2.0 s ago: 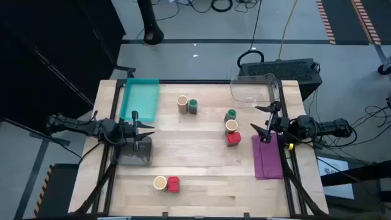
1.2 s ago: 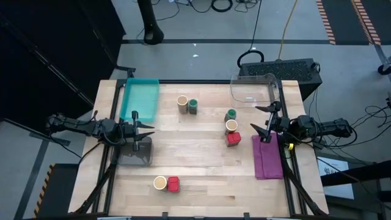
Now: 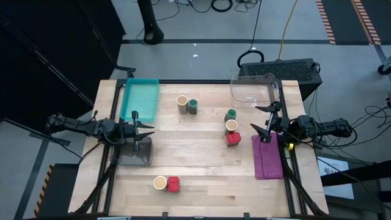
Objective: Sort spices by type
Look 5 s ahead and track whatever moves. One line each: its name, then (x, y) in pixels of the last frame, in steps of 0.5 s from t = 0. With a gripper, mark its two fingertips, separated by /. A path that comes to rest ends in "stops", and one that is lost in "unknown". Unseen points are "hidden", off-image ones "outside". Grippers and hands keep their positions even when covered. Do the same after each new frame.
robot's left gripper: (154, 129)/(154, 133) (154, 129)/(154, 133) (154, 129)/(154, 133) (154, 129)/(154, 133) (153, 128)/(152, 131) (145, 118)/(144, 122) (139, 111)/(138, 115) (154, 108)/(155, 112) (152, 98)/(154, 102) (148, 90)/(151, 93) (147, 88)/(150, 92)
robot's right gripper: (250, 123)/(255, 108) (250, 123)/(255, 108) (250, 123)/(255, 108) (250, 123)/(255, 108) (250, 125)/(252, 111) (248, 119)/(251, 106) (241, 113)/(247, 101) (230, 111)/(239, 102) (240, 118)/(253, 113) (229, 115)/(240, 109) (216, 116)/(227, 112)

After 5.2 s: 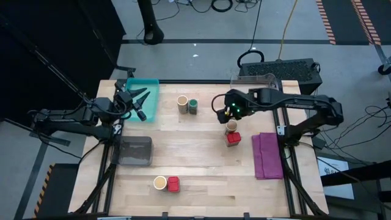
green-capped spice jar: (230, 116) (230, 116) (230, 116) (230, 115) (230, 115) (230, 115) (225, 113) (214, 107) hidden hidden hidden
robot's right gripper: (219, 118)/(231, 115) (235, 113)/(249, 111) (233, 112)/(246, 109) (227, 114)/(240, 112) (224, 115)/(236, 113) (227, 115)/(233, 114) (221, 112)/(227, 111) (210, 105)/(216, 103) (209, 86)/(215, 84) (236, 75)/(243, 73) (253, 75)/(260, 74)

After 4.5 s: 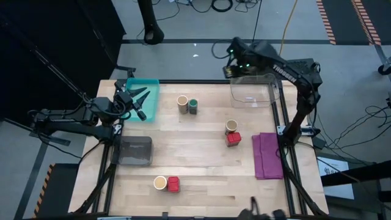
green-capped spice jar: hidden hidden (253, 79) (245, 83) (248, 85) stops
robot's right gripper: (236, 75)/(243, 73) (253, 75)/(260, 74) (249, 76)/(255, 75) (243, 82)/(249, 83) (246, 82)/(252, 83) (244, 85)/(251, 85) (242, 82)/(251, 83) (242, 74)/(252, 74) (232, 101)/(242, 97) (238, 131)/(242, 120) (235, 137)/(238, 126)

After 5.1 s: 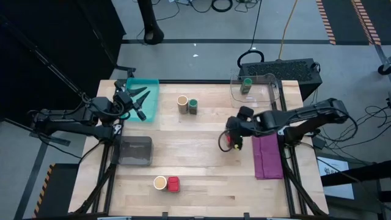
red-lidded spice tin: (233, 139) (233, 139) (233, 139) (233, 139) (233, 139) (233, 140) (233, 143) (233, 145) (234, 153) (228, 156) (216, 149)
robot's left gripper: (147, 87)/(150, 91) (147, 87)/(150, 91) (147, 87)/(150, 91) (147, 87)/(150, 91) (147, 87)/(150, 91) (147, 87)/(150, 91) (147, 87)/(150, 91) (148, 87)/(150, 91) (155, 95)/(156, 98) (182, 138)/(181, 142) (192, 141)/(193, 149)
robot's right gripper: (228, 133)/(231, 122) (232, 121)/(236, 110) (238, 128)/(242, 117) (244, 138)/(247, 127) (241, 143)/(242, 131) (236, 145)/(236, 133) (234, 148)/(234, 140) (235, 150)/(236, 141) (236, 156)/(237, 149) (230, 162)/(229, 153) (218, 153)/(218, 144)

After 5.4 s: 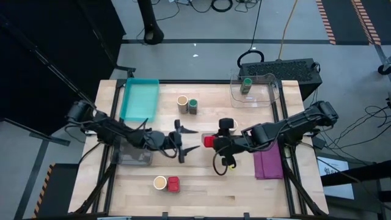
red-lidded spice tin: (210, 141) (207, 142) (206, 145) (201, 152) (200, 151) (203, 149) (208, 151) (213, 157) stops
robot's left gripper: (199, 133)/(200, 147) (206, 136)/(206, 150) (205, 142)/(205, 151) (201, 150)/(201, 159) (201, 146)/(201, 155) (201, 142)/(202, 154) (197, 138)/(199, 156) (198, 143)/(198, 161) (196, 144)/(197, 161) (196, 144)/(197, 162) (194, 154)/(194, 163)
robot's right gripper: (213, 145)/(213, 137) (210, 148)/(209, 139) (212, 151)/(211, 136) (219, 159)/(219, 144) (206, 158)/(206, 142) (204, 153)/(204, 144) (214, 152)/(213, 144) (218, 148)/(218, 148) (219, 154)/(218, 147) (221, 161)/(220, 155) (228, 155)/(228, 155)

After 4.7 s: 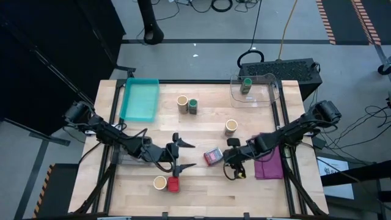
robot's left gripper: (196, 149)/(196, 165) (194, 160)/(194, 160) (197, 160)/(197, 160) (198, 163)/(198, 163) (204, 163)/(204, 163) (203, 159)/(203, 159) (202, 162)/(202, 162) (202, 170)/(202, 170) (204, 169)/(204, 169) (202, 167)/(202, 167) (203, 164)/(203, 164)
robot's right gripper: (226, 165)/(225, 161) (226, 152)/(226, 152) (221, 162)/(221, 162) (215, 150)/(215, 150) (218, 150)/(218, 150) (219, 158)/(219, 158) (225, 160)/(225, 160) (222, 155)/(222, 155) (218, 157)/(218, 157) (219, 159)/(220, 153) (216, 162)/(217, 154)

